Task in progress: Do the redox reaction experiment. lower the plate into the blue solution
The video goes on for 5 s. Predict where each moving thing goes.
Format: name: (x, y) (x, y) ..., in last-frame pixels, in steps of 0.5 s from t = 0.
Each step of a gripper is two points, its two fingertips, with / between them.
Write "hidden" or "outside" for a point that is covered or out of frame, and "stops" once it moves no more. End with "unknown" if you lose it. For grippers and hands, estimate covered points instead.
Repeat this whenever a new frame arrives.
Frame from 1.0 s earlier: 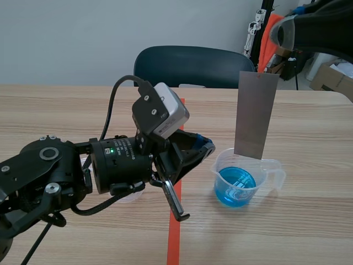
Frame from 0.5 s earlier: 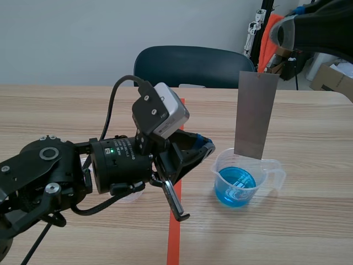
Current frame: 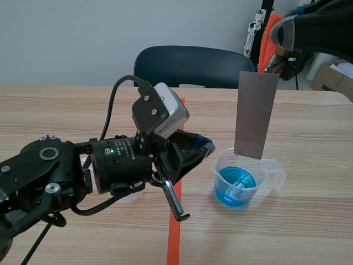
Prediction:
metal plate with orange tab: (256, 105) (252, 101) (255, 103) (257, 112) (254, 120) (254, 131) (249, 140) (247, 148) (245, 154) (245, 157) (245, 159)
robot's left gripper: (211, 148)/(211, 148) (200, 153)/(200, 153) (141, 175)/(144, 180) (86, 184)/(99, 214) (45, 223)/outside outside outside outside outside stops
robot's right gripper: (282, 28)/(282, 27) (282, 24)/(283, 23) (288, 27)/(288, 27) (285, 44)/(286, 43) (282, 58)/(282, 57) (279, 73)/(280, 72) (271, 88)/(272, 87) (268, 103)/(269, 102) (265, 112)/(265, 111) (264, 120)/(265, 119) (264, 120)/(265, 119)

